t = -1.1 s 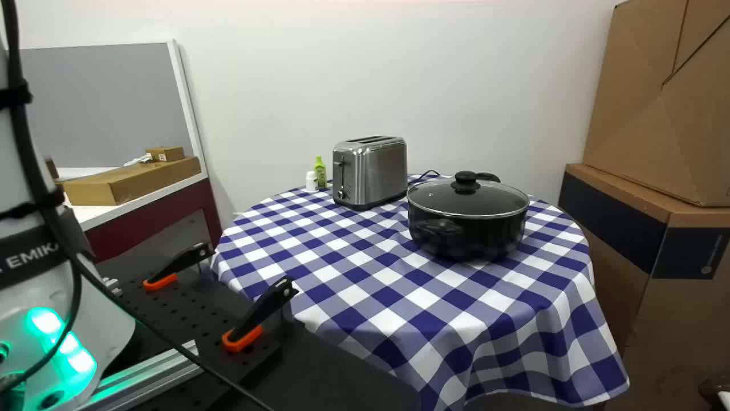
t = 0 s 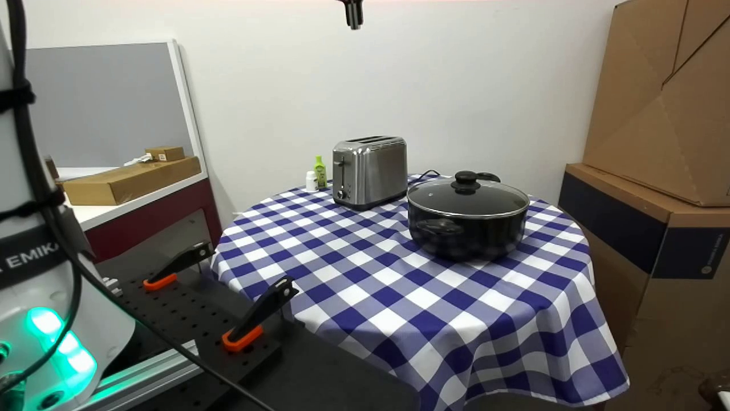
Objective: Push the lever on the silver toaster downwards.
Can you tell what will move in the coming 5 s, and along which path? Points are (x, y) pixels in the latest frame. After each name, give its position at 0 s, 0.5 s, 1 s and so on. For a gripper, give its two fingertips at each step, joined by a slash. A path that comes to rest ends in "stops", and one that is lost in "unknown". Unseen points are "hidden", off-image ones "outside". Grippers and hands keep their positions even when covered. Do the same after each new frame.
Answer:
black toaster lever: (339, 163) (339, 163) (339, 163) (339, 163) (339, 163) (339, 163) (339, 165) (339, 168) (339, 175) (340, 183) (340, 186)
gripper: (359, 31)/(358, 31) (358, 75)/(358, 75) (345, 103)/(345, 104) (345, 122)/(345, 122) (347, 138)/(347, 138) (338, 149)/(338, 149) (336, 156)/(336, 156) (337, 165)/(337, 165) (339, 170)/(339, 171) (340, 182)/(340, 182) (342, 186)/(342, 186)

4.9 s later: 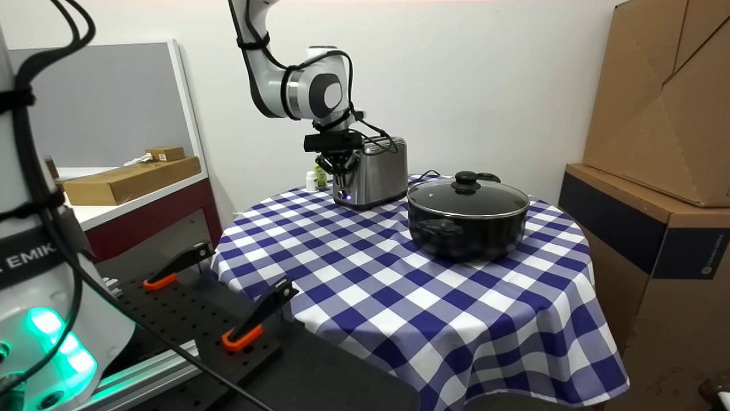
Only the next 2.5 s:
gripper: (342, 185)/(341, 185) (345, 185)/(343, 185) (357, 174)/(356, 174) (348, 140)/(343, 138) (366, 96)/(334, 90) (366, 67)/(317, 65)

